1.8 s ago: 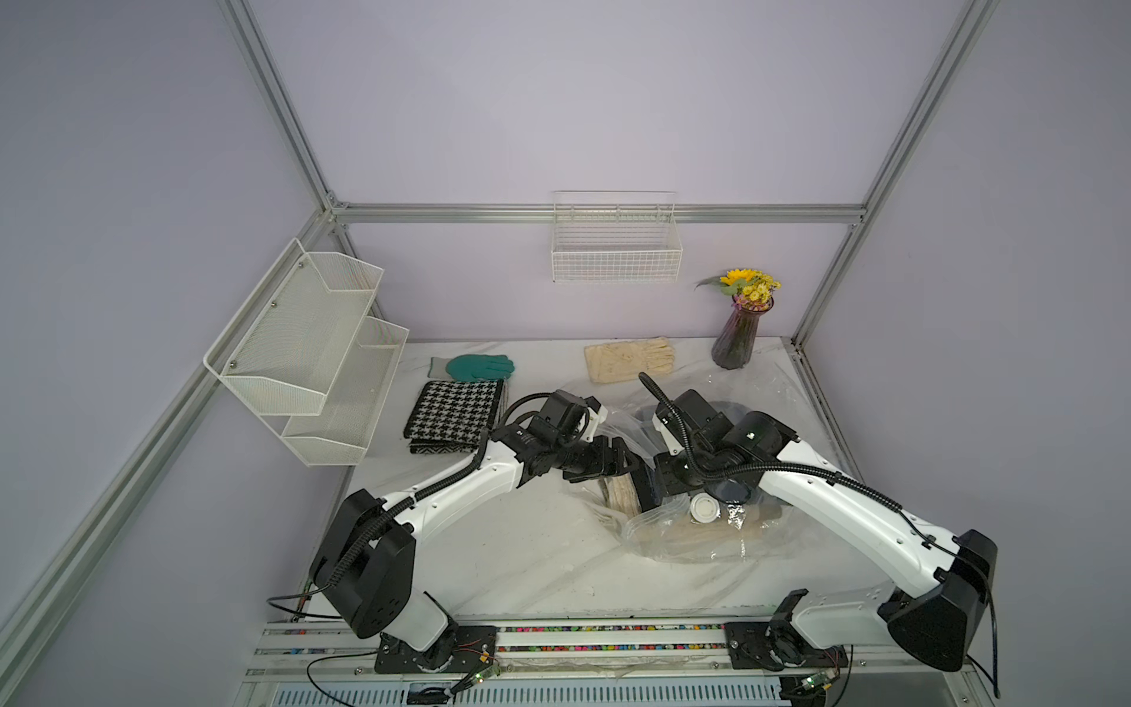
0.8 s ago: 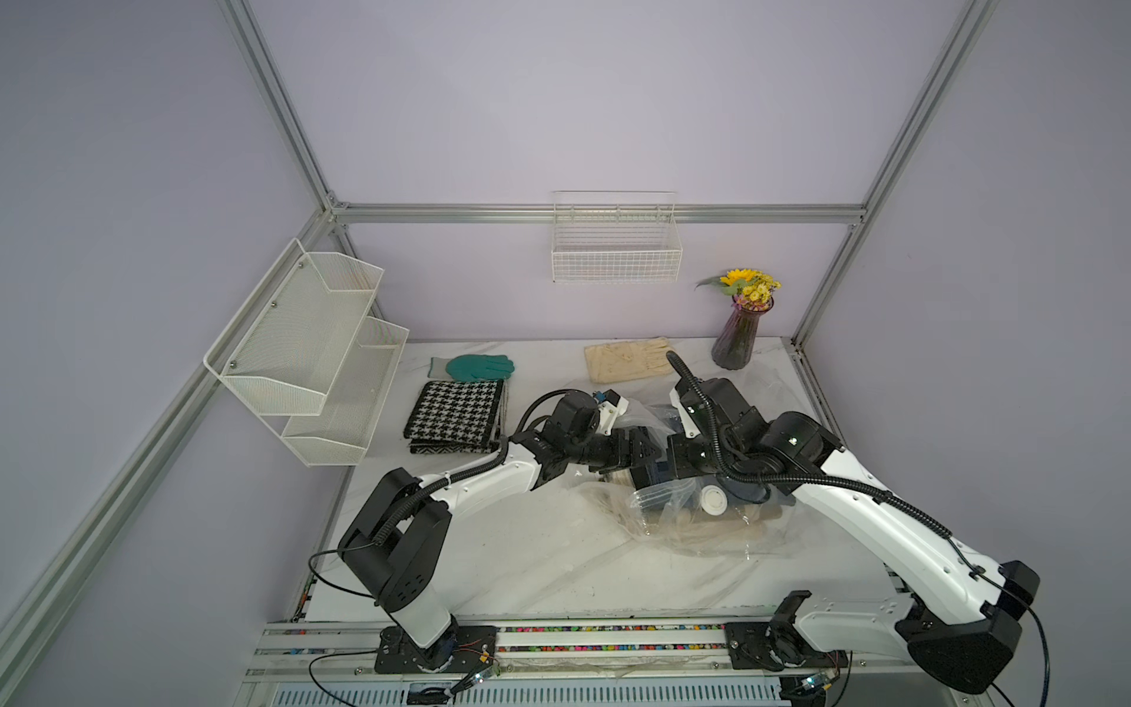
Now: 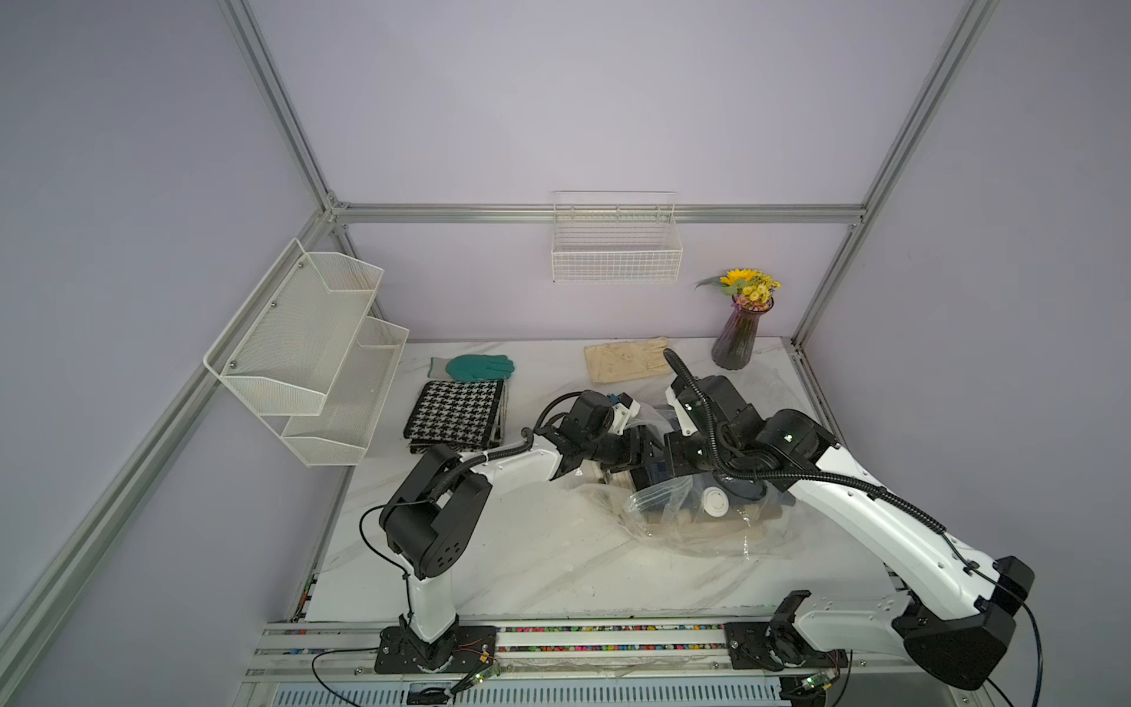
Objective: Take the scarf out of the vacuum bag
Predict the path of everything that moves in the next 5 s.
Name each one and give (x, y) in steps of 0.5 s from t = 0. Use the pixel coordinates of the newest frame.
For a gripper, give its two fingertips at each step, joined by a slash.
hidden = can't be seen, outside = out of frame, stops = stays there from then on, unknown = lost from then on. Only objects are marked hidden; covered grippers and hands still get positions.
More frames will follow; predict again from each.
navy and grey plaid scarf: (712, 461) (716, 461) (716, 462) (716, 463) (716, 463) (717, 463) (718, 463) (718, 463) (715, 463) (696, 465) (670, 466)
robot's left gripper: (646, 461)/(669, 455) (657, 458)/(679, 452) (667, 456)/(686, 449) (658, 464)/(680, 458) (659, 462)/(682, 456) (669, 463)/(685, 459) (674, 465)/(676, 465) (676, 455)/(678, 455) (667, 452)/(669, 452) (651, 443)/(654, 443) (615, 450)/(618, 450)

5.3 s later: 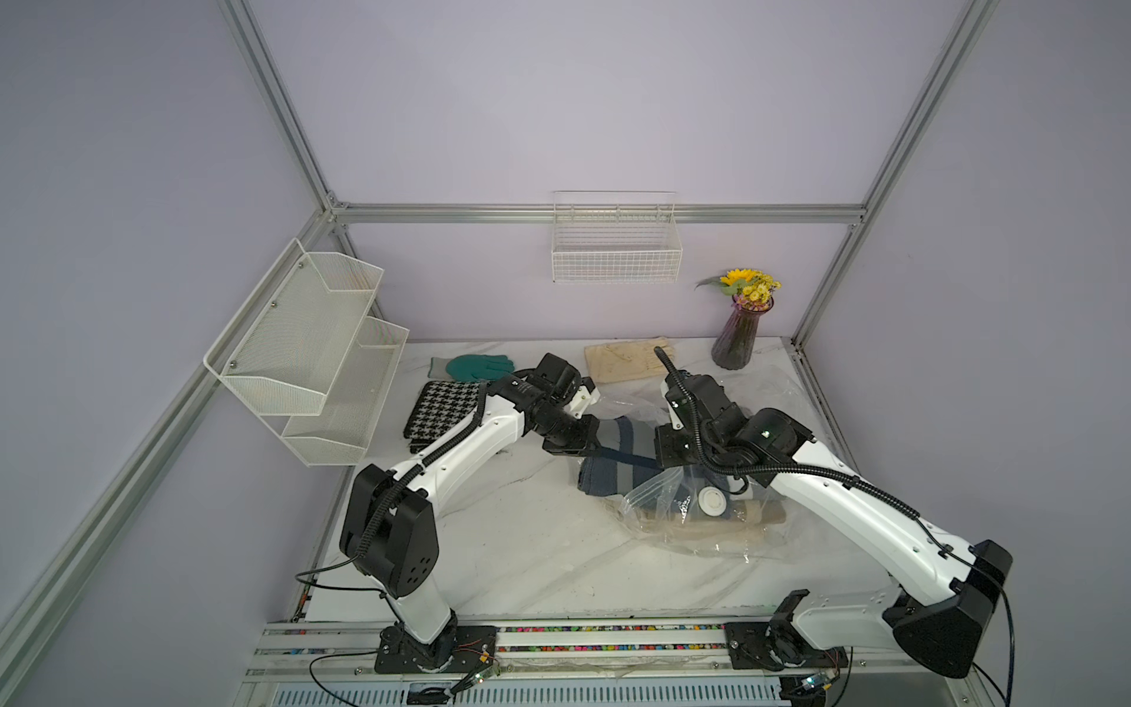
navy and grey plaid scarf: (652, 463) (608, 465) (571, 463) (549, 462) (537, 461) (535, 454) (521, 439) (499, 421) (489, 411) (480, 401) (471, 399)
robot's left gripper: (598, 453)/(601, 453) (557, 455)/(560, 455) (513, 446)/(516, 446) (492, 443)/(495, 443) (484, 425)/(487, 425) (486, 411)/(488, 411) (479, 396)/(481, 396) (460, 380)/(463, 379) (475, 372)/(478, 371) (452, 359)/(454, 358) (439, 374)/(442, 373)
robot's right gripper: (660, 442)/(661, 442) (658, 449)/(659, 449) (657, 455)/(659, 455) (656, 457)/(658, 457) (665, 455)/(667, 455) (692, 440)/(693, 440) (708, 435)/(709, 435) stops

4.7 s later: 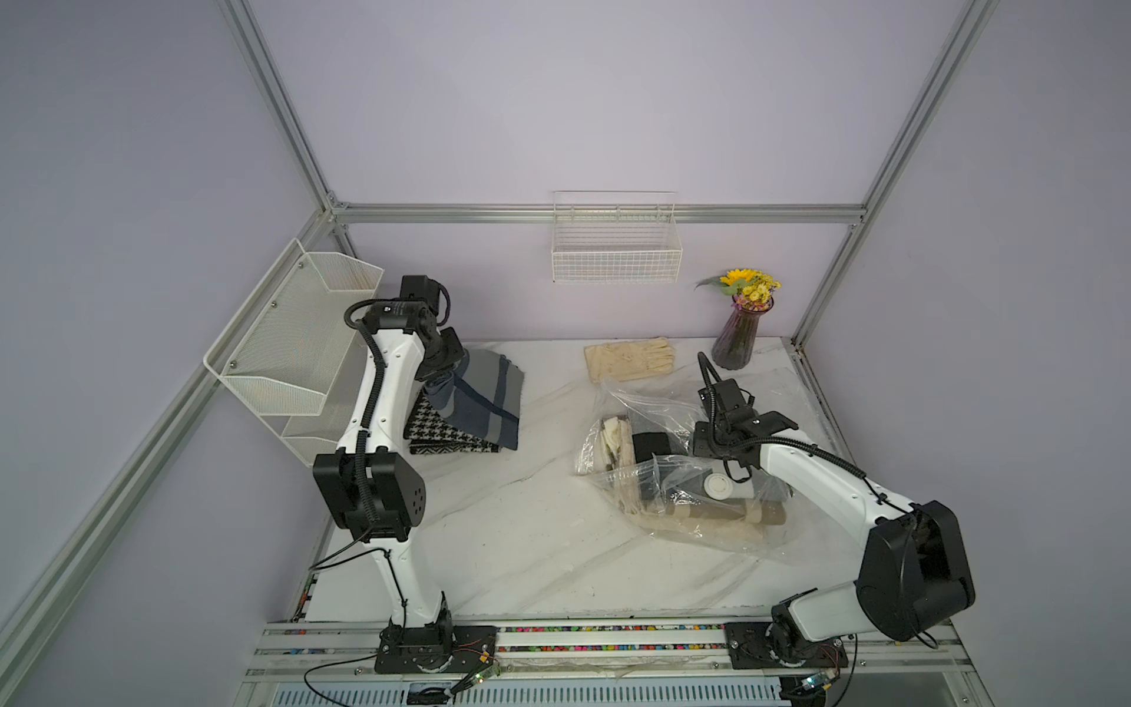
navy and grey plaid scarf: (475, 396) (467, 402) (459, 407) (451, 409) stops
robot's left gripper: (446, 367)/(449, 365) (429, 376)/(432, 375) (408, 377)/(411, 376) (377, 379)/(425, 379) (384, 379)/(432, 378) (451, 390)/(495, 378) (548, 413)/(583, 404) (586, 432)/(618, 423) (606, 451)/(634, 443) (625, 467)/(652, 461) (640, 479)/(666, 476)
robot's right gripper: (710, 443)/(711, 443) (709, 443)/(710, 443) (708, 443)/(709, 443) (706, 444)/(707, 444) (706, 444)/(707, 444) (704, 444)/(705, 444) (699, 438)/(700, 438) (680, 440)/(681, 440) (699, 467)/(700, 467) stops

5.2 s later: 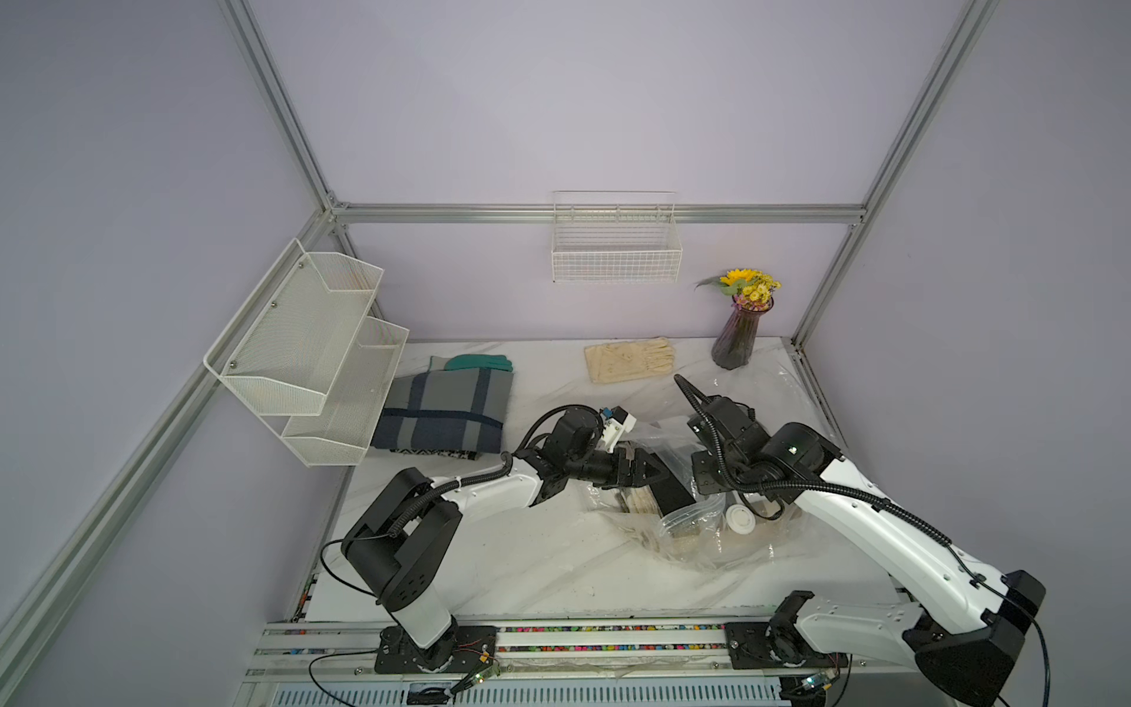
robot's left gripper: (641, 478)/(667, 474) (644, 480)/(672, 476) (643, 486)/(672, 482) (643, 487)/(672, 482) (646, 483)/(674, 478) (650, 485)/(676, 481) (647, 494)/(669, 491) (653, 489)/(674, 486) (653, 497)/(671, 494) (664, 492)/(667, 492) (668, 484)/(670, 484)
robot's right gripper: (707, 470)/(709, 470) (707, 475)/(709, 474) (694, 489)/(697, 489) (679, 517)/(682, 516) (676, 522)/(679, 521) (679, 519)/(682, 518) (687, 509)/(690, 508) stops

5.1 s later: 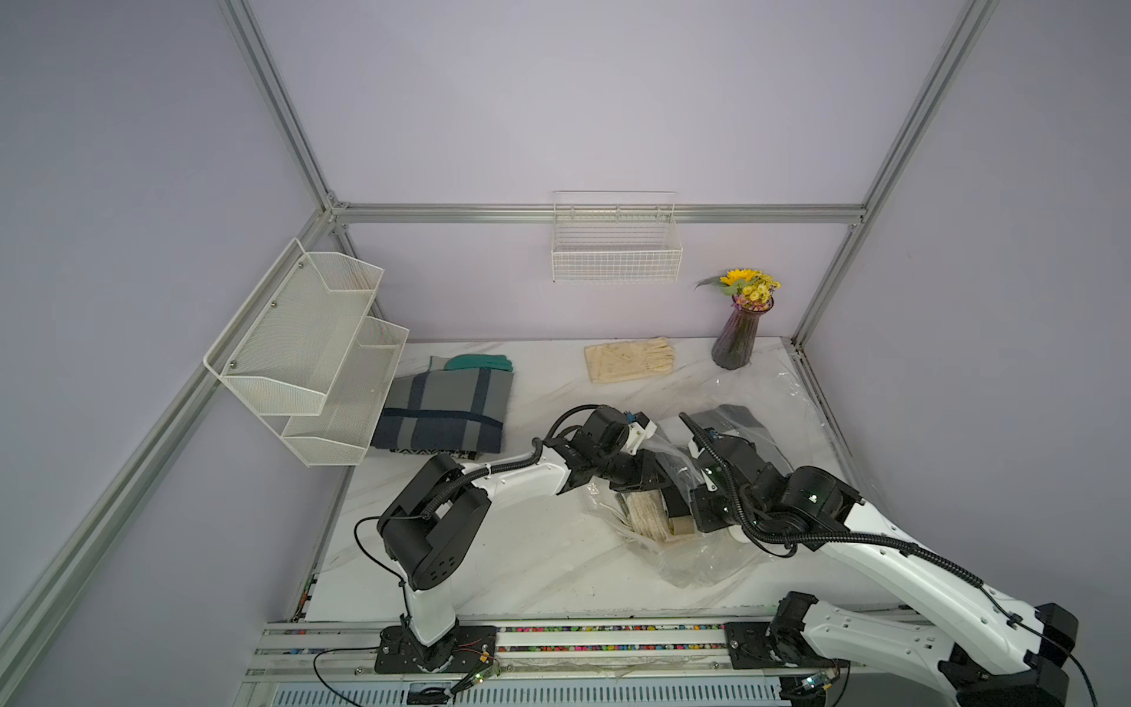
robot's left gripper: (668, 484)/(670, 484) (671, 480)/(673, 479) (669, 481)/(673, 481) (672, 481)/(673, 481) (654, 506)/(665, 504) (647, 499)/(660, 498) (641, 475)/(653, 473) (632, 468)/(643, 465) stops
robot's right gripper: (694, 502)/(697, 501) (698, 480)/(701, 479) (705, 477)/(708, 477) (708, 477)/(712, 476) (712, 479)/(716, 478) (713, 482)/(716, 481) (707, 480)/(711, 480) (693, 481)/(698, 480) stops

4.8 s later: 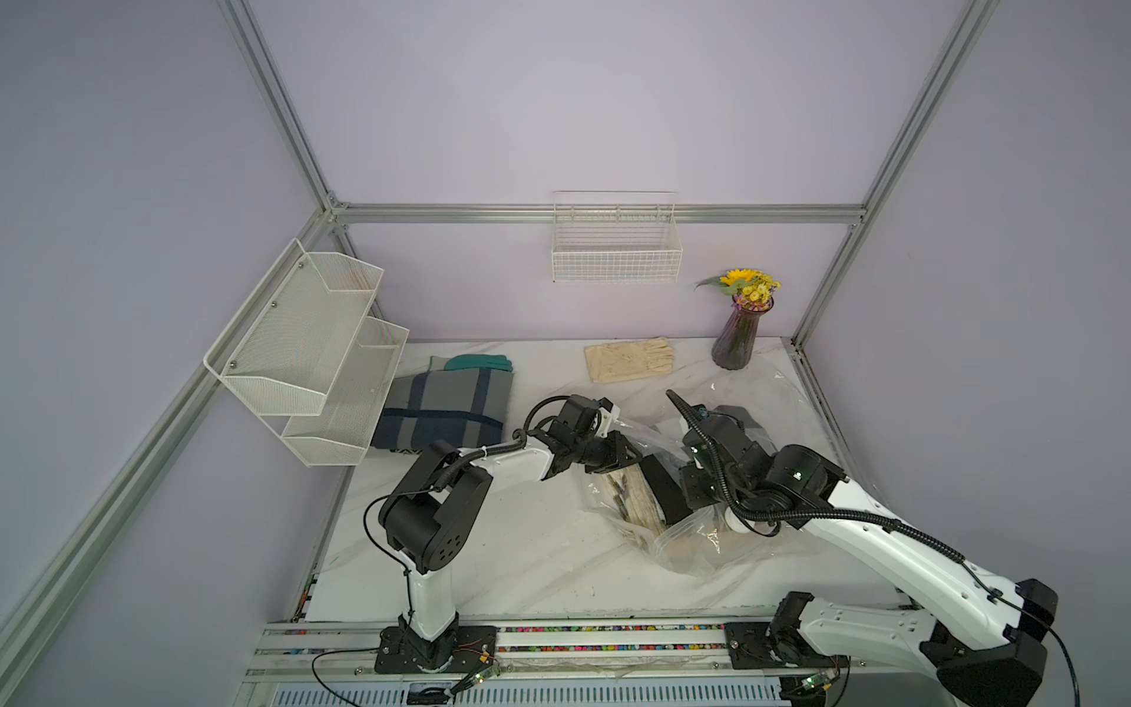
clear plastic vacuum bag: (710, 474) (710, 474) (710, 474) (709, 473) (706, 472) (704, 470) (699, 470) (692, 472) (689, 474) (680, 477) (667, 479)
black, grey and white checked scarf: (709, 465) (709, 465) (709, 465) (706, 463) (703, 462) (700, 460) (696, 460) (686, 461) (677, 461) (654, 468) (638, 466)
beige fringed scarf: (695, 490) (695, 490) (695, 490) (693, 489) (690, 489) (688, 488) (683, 488) (676, 489) (673, 490) (664, 493) (652, 493)
robot's left gripper: (633, 461)/(642, 458) (636, 456)/(645, 453) (642, 454)/(644, 453) (646, 443)/(647, 442) (643, 446)/(645, 446) (637, 453)/(638, 453) (636, 447)/(638, 446) (620, 443)/(622, 443) (610, 441)/(612, 441) (581, 455)/(582, 455) (557, 448)/(558, 447)
robot's right gripper: (686, 477)/(691, 475) (686, 477)/(691, 475) (686, 476)/(691, 474) (687, 467)/(693, 465) (688, 452)/(693, 451) (686, 436)/(690, 436) (687, 436)/(692, 436) (683, 438)/(688, 438) (681, 440)/(686, 440) (667, 444)/(671, 444) (640, 445)/(660, 443)

